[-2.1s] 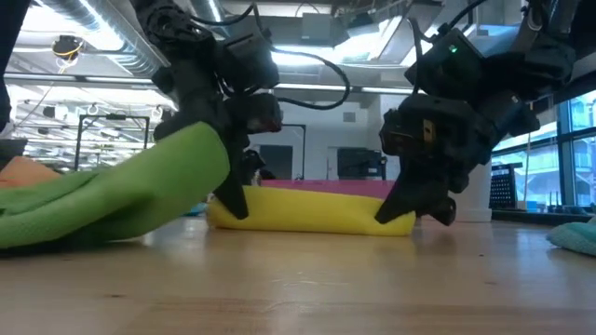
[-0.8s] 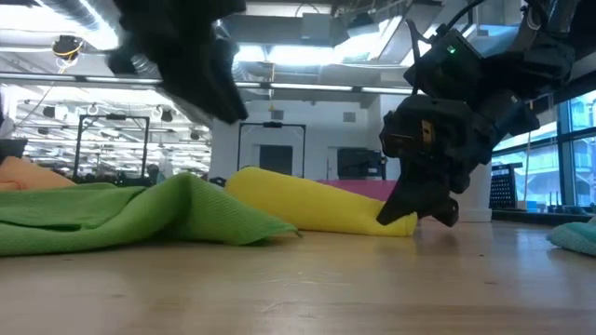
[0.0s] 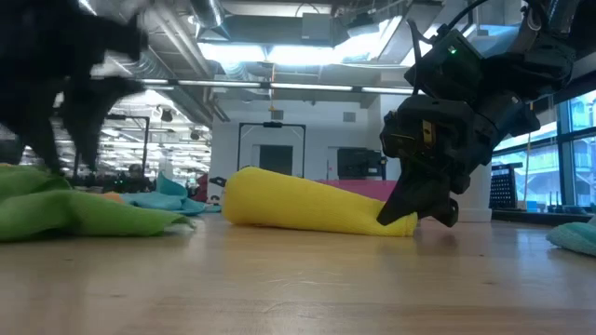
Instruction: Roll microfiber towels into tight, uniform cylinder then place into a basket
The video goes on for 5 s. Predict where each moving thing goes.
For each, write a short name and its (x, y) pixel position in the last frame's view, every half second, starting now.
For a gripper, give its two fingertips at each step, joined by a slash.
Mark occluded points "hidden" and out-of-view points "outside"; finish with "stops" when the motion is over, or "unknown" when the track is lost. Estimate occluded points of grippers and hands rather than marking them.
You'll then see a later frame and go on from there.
robot's left gripper: (96, 170)/(69, 176) (244, 132)/(229, 140) (294, 199)/(287, 208) (283, 215)/(276, 224) (281, 217)/(274, 225) (281, 217)/(274, 225) (281, 217)/(274, 225) (287, 182)/(277, 194) (285, 191)/(272, 218) (288, 201)/(277, 225) (283, 219)/(282, 220)
robot's right gripper: (388, 232)/(389, 234) (388, 232)/(389, 234) (388, 232)/(389, 234) (378, 202)/(377, 213) (374, 115)/(367, 134) (365, 161)/(364, 161) (361, 213)/(361, 213) (364, 223)/(364, 223) (365, 225)/(365, 225) (365, 225)/(365, 225) (364, 220)/(365, 220)

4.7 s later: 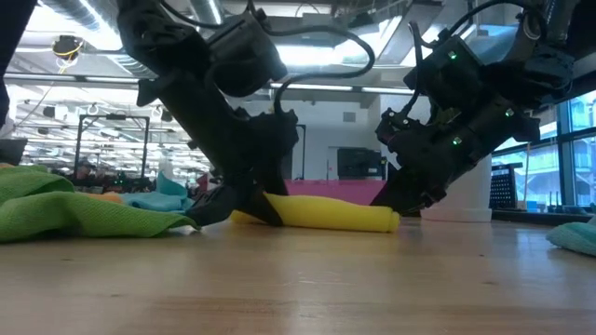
yellow microfiber towel: (313, 213) (311, 210) (317, 192) (329, 152) (332, 137) (331, 133) (329, 141) (330, 157) (331, 174) (331, 184) (326, 197)
robot's left gripper: (287, 210)/(279, 225) (283, 222)/(283, 222) (291, 183)/(290, 183) (313, 129)/(313, 129) (314, 120)/(314, 120) (314, 120)/(314, 120) (308, 125)/(308, 125) (320, 144)/(320, 144) (315, 169)/(315, 169) (307, 177)/(303, 184) (299, 172)/(292, 184)
robot's right gripper: (365, 226)/(365, 226) (359, 182)/(360, 182) (368, 103)/(368, 105) (367, 96)/(367, 98) (355, 78)/(364, 77) (345, 116)/(358, 111) (362, 129)/(362, 128) (371, 128)/(372, 127) (372, 167)/(372, 167) (369, 177)/(369, 176) (364, 172)/(366, 166)

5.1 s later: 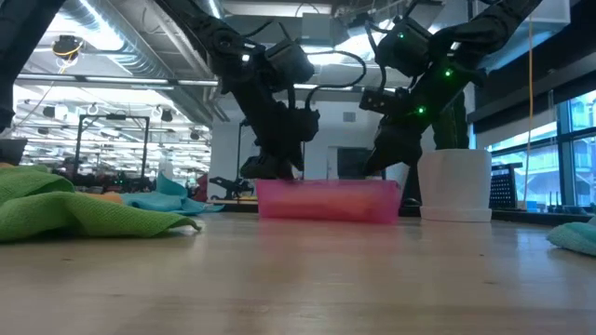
yellow microfiber towel: (325, 199) (324, 204) (324, 204) (324, 204) (324, 204) (317, 204) (305, 203) (293, 203) (289, 203) stops
pink plastic basket: (328, 201) (328, 201) (328, 201) (328, 201) (328, 201) (321, 201) (308, 200) (296, 199) (292, 199) stops
robot's left gripper: (301, 168)/(293, 181) (290, 129)/(285, 141) (277, 81)/(280, 80) (249, 35)/(249, 25) (180, 24)/(173, 10) (175, 43)/(172, 30) stops
robot's right gripper: (364, 172)/(366, 166) (372, 167)/(374, 161) (366, 73)/(367, 76) (382, 71)/(380, 74) (391, 74)/(390, 77) (396, 167)/(396, 167) (407, 194)/(408, 194) (369, 190)/(370, 190) (361, 161)/(362, 161) (350, 192)/(350, 191) (349, 188)/(349, 188)

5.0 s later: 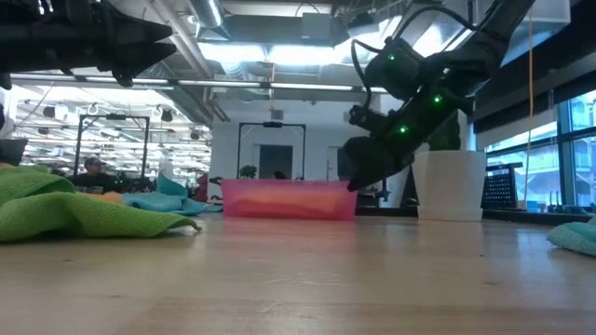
robot's right gripper: (349, 188)/(349, 188) (344, 186)/(344, 186) (315, 164)/(315, 164) (274, 111)/(274, 111) (219, 171)/(218, 172) (216, 175)/(215, 175) (214, 174)/(214, 175) (212, 170)/(211, 171) (210, 172)/(210, 172) (202, 173)/(201, 173) (200, 225)/(201, 214)

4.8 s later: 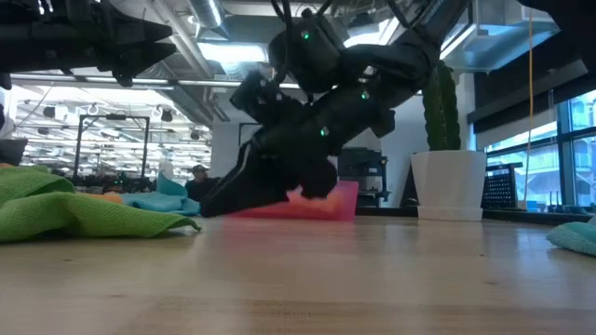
green microfiber towel: (76, 208) (74, 208) (82, 206) (114, 200) (142, 196) (149, 203) (150, 204) (151, 204) (152, 206) stops
robot's left gripper: (176, 47)/(172, 32) (176, 47)/(172, 33) (176, 48)/(173, 34) (176, 50)/(173, 36) (175, 41)/(169, 22) (192, 69)/(184, 52) (239, 99)/(233, 96) (266, 151)/(260, 168) (255, 147)/(252, 162) (238, 175)/(247, 183) (239, 196)/(250, 210)
robot's right gripper: (203, 213)/(203, 206) (181, 230)/(183, 220) (195, 211)/(196, 210) (234, 137)/(234, 137) (296, 88)/(296, 88) (305, 98)/(305, 98) (308, 104)/(308, 104) (308, 105)/(308, 105) (309, 106)/(309, 106) (313, 116)/(313, 115) (312, 115)/(312, 115)

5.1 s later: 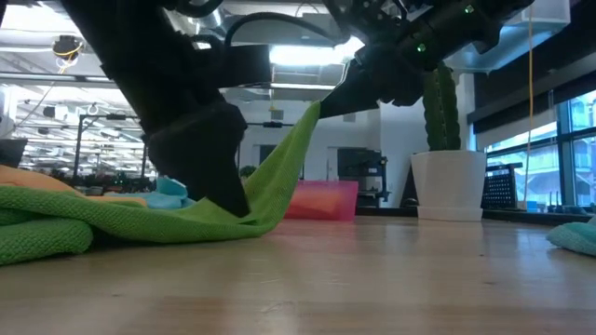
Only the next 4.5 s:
robot's left gripper: (235, 196)/(245, 212) (234, 199)/(241, 216) (236, 214)/(241, 235) (247, 207)/(249, 219) (245, 215)/(245, 215) (251, 188)/(251, 188) (247, 171)/(247, 173) (251, 224)/(250, 236) (250, 206)/(250, 216) (253, 203)/(254, 213)

